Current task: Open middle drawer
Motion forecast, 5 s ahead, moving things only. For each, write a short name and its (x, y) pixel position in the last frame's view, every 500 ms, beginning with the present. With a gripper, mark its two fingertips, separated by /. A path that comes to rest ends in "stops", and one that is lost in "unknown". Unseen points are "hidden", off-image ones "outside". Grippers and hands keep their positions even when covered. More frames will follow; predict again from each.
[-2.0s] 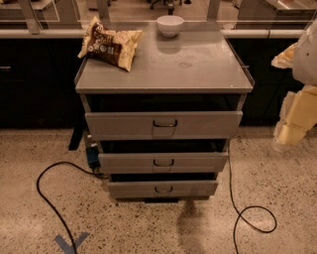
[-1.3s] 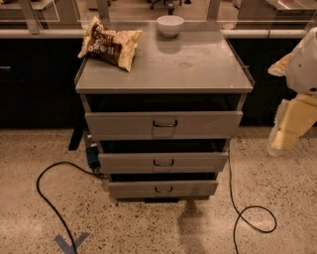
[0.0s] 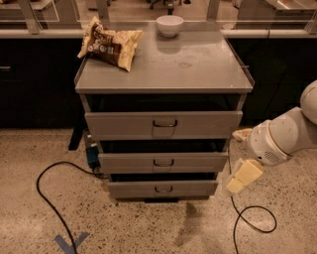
white gripper with yellow fingers: (233, 134)/(229, 192) (230, 139)/(223, 197) (219, 156)/(206, 213) (213, 165)/(195, 219) (212, 163)/(189, 213) (208, 158)/(184, 207) (200, 149)/(174, 192) (196, 149)/(171, 188) (197, 152)/(175, 187) (195, 153)/(173, 188) (190, 149)/(168, 184)

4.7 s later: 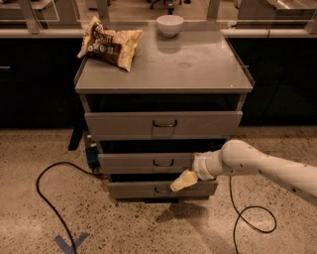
grey drawer with black handle: (163, 157) (163, 157) (163, 157) (163, 157) (163, 157) (163, 157) (163, 157) (163, 158) (163, 158) (163, 160) (163, 163)
white gripper with yellow fingers: (195, 154)/(172, 189) (188, 147)/(166, 181) (182, 142)/(163, 175) (185, 149)/(167, 180) (184, 151)/(167, 181) (183, 150)/(166, 180) (184, 150)/(166, 180) (185, 150)/(167, 180) (185, 151)/(167, 181) (185, 153)/(166, 183) (186, 159)/(167, 187)

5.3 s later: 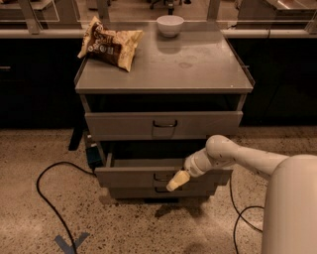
grey drawer with black handle: (163, 166) (164, 168) (164, 175) (163, 181) (164, 182) (164, 184) (164, 188) (164, 189) (165, 192) (165, 194) (165, 194)
white gripper with yellow fingers: (186, 163)/(168, 189) (187, 167)/(170, 194) (189, 176)/(173, 205) (191, 184)/(176, 214) (192, 187)/(179, 221) (194, 193)/(184, 232) (197, 200)/(188, 243) (196, 202)/(187, 245) (195, 207)/(189, 249) (195, 211)/(191, 252) (195, 212)/(191, 252)

